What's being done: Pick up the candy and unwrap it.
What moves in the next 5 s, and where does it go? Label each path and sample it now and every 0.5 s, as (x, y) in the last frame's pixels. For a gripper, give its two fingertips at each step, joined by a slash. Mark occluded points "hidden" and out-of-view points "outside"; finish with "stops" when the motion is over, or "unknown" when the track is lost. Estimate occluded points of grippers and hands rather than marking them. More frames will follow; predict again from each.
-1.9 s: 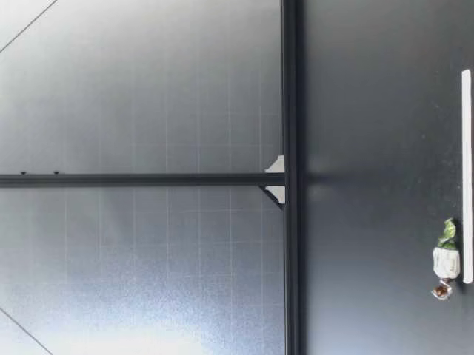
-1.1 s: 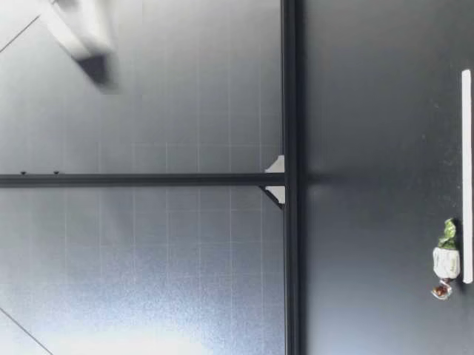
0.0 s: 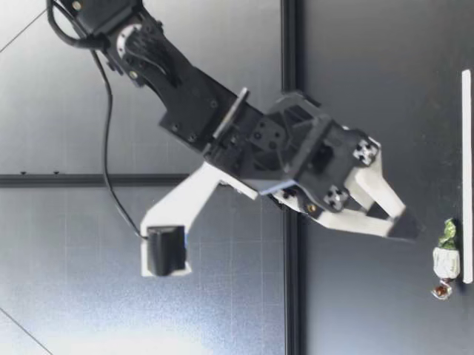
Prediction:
foil-wrapped candy: (446, 260) (444, 261) (442, 261) (352, 260) (238, 258) (213, 259) (187, 259) (167, 257) (161, 252) (145, 239) (144, 237)
robot's left gripper: outside outside outside outside outside (134, 331)/outside (147, 297)/(168, 322) (152, 302)/(154, 304) (148, 304)/(148, 304) (155, 306)/(164, 318) (145, 280)/(163, 300)
robot's right gripper: (395, 227)/(361, 213) (427, 227)/(390, 212) (441, 215)/(418, 208) (410, 222)/(410, 222) (231, 207)/(231, 207) (164, 210)/(164, 210) (147, 214)/(147, 214) (147, 203)/(147, 203) (140, 193)/(140, 193) (136, 178)/(136, 178) (132, 183)/(132, 183)

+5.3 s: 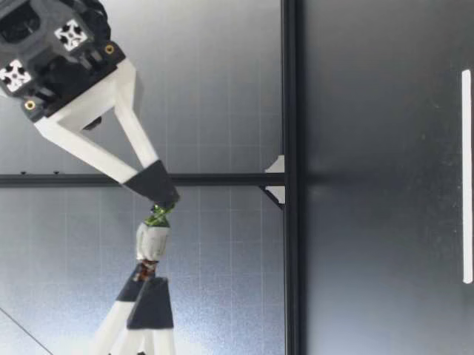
foil-wrapped candy: (152, 240) (148, 239) (145, 239) (142, 240) (143, 231) (149, 233) (159, 234) (171, 233) (166, 231) (172, 238) (180, 239)
robot's left gripper: (143, 278)/(160, 297) (143, 283)/(146, 287) (149, 302)/(150, 303) (140, 282)/(141, 283) (134, 294)/(134, 294) (137, 275)/(137, 275) (156, 286)/(157, 287) (151, 284)/(151, 285) (148, 283)/(148, 283) (164, 289)/(164, 290) (180, 276)/(192, 300)
robot's right gripper: (143, 185)/(143, 185) (141, 186)/(141, 186) (145, 166)/(145, 166) (125, 192)/(125, 192) (143, 164)/(143, 164) (143, 182)/(143, 182) (127, 189)/(145, 183) (77, 211)/(112, 200) (118, 215)/(140, 205) (133, 209)/(134, 209) (141, 211)/(142, 211)

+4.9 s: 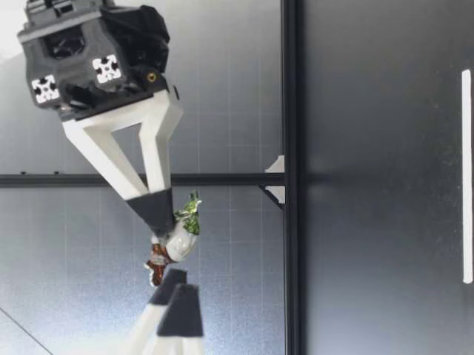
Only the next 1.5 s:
foil-wrapped candy: (177, 238) (190, 242) (198, 223) (210, 203)
robot's left gripper: (174, 280)/(192, 304) (189, 243)/(186, 255) (234, 236)/(238, 234) (199, 261)/(200, 265)
robot's right gripper: (139, 210)/(140, 210) (149, 215)/(150, 215) (153, 205)/(153, 205) (168, 187)/(168, 187)

